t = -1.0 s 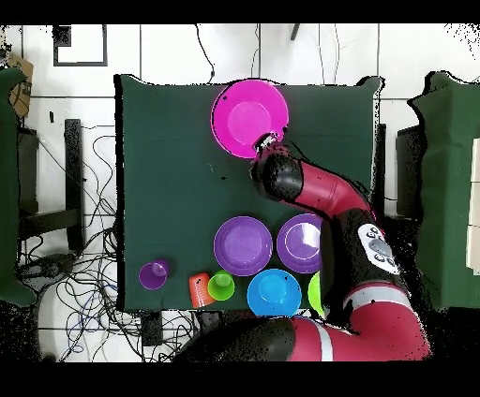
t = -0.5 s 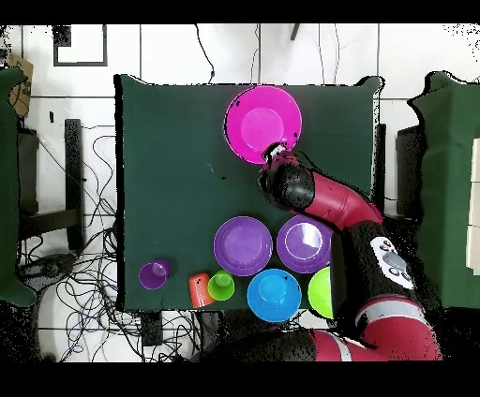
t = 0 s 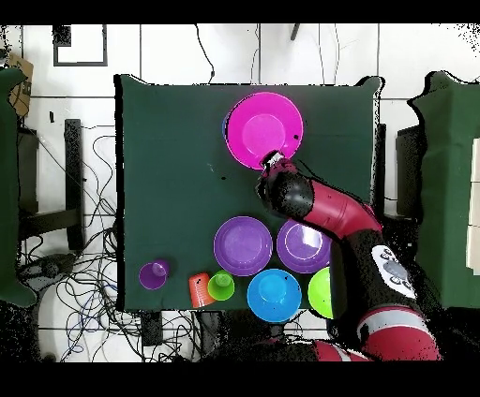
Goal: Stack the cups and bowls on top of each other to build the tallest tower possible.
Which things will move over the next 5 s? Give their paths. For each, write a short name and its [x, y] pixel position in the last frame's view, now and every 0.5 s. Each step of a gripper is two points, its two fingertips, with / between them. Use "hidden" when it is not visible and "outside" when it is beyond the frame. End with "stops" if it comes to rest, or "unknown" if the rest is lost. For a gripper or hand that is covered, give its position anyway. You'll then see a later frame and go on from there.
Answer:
large pink bowl: [265, 131] [264, 133] [260, 131] [250, 126] [244, 124] [258, 129] [281, 138] [273, 146] [258, 152] [247, 161] [250, 162]
translucent blue cup: [242, 126] [242, 126] hidden hidden hidden hidden [257, 127] [243, 108] [236, 100] stops
gripper: [281, 161]/[281, 161] [280, 162]/[280, 162] [275, 161]/[275, 161] [259, 155]/[259, 155] [260, 154]/[260, 154] [282, 159]/[282, 159] [295, 169]/[295, 169] [280, 177]/[280, 177] [268, 180]/[268, 180] [262, 190]/[262, 190] [277, 188]/[277, 188]

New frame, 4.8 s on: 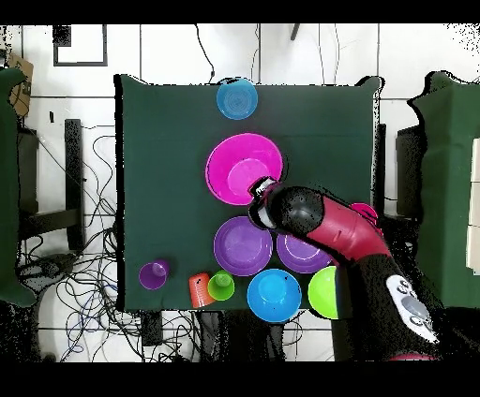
large pink bowl: [245, 169] [259, 151] [256, 135] [249, 124] [254, 129] [287, 161] [319, 191] [332, 199] [336, 198] [340, 200] [342, 201]
translucent blue cup: [237, 100] [237, 100] [235, 96] [233, 87] stops
pink cup: [359, 221] hidden [359, 221] hidden [359, 221] hidden [365, 220] [374, 217] [377, 215] hidden hidden
shallow purple bowl: [306, 243] [306, 243] [306, 243] [306, 243] [306, 243] [306, 243] [306, 240] [303, 237] [294, 243] [296, 243] [300, 243]
gripper: [267, 194]/[267, 194] [283, 174]/[283, 174] [283, 158]/[283, 158] [272, 148]/[272, 148] [275, 156]/[275, 156] [309, 193]/[309, 193] [344, 222]/[344, 222] [355, 221]/[355, 221] [358, 214]/[361, 217] [352, 211]/[360, 222] [352, 209]/[360, 220]

